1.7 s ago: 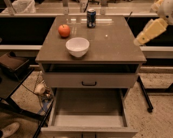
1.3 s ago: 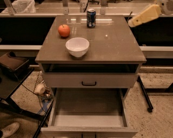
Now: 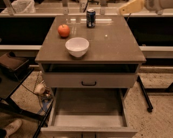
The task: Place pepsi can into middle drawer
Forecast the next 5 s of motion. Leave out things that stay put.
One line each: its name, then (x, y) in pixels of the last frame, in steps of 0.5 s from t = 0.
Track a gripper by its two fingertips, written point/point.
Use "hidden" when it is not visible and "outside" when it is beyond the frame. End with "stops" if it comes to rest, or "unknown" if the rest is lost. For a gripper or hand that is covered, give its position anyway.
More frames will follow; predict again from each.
robot gripper with yellow fingers: (118, 12)/(120, 9) (105, 13)/(107, 10) (93, 14)/(95, 11) (85, 16)/(86, 12) (85, 17)/(86, 13) (84, 18)/(86, 13) (83, 18)/(85, 14) (82, 19)/(84, 15) (83, 19)/(85, 15) (84, 19)/(86, 16) (84, 17)/(85, 15)

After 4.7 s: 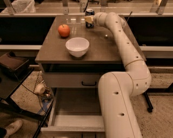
blue pepsi can: (90, 18) (89, 16) (90, 13) (99, 5) hidden hidden (123, 15) (123, 43) (124, 55) (123, 62) (118, 74)
robot gripper with yellow fingers: (85, 19)/(86, 16) (83, 17)/(85, 14) (85, 13)/(86, 11) (93, 4)/(94, 3) outside outside (114, 15)/(115, 11) (115, 43)/(117, 39) (116, 55)/(119, 50) (116, 63)/(120, 56) (113, 77)/(117, 68)

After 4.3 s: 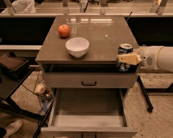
blue pepsi can: (124, 57) (119, 70) (114, 82) (109, 94) (103, 99) (103, 98) (97, 101) (88, 106) (83, 107) (79, 109) (77, 111)
robot gripper with yellow fingers: (117, 58)/(121, 52) (114, 72)/(118, 64) (111, 86)/(115, 75) (106, 99)/(110, 86) (100, 104)/(103, 91) (100, 102)/(103, 90) (94, 106)/(96, 94) (85, 110)/(88, 99) (81, 112)/(83, 100) (77, 114)/(79, 102) (75, 116)/(77, 104)

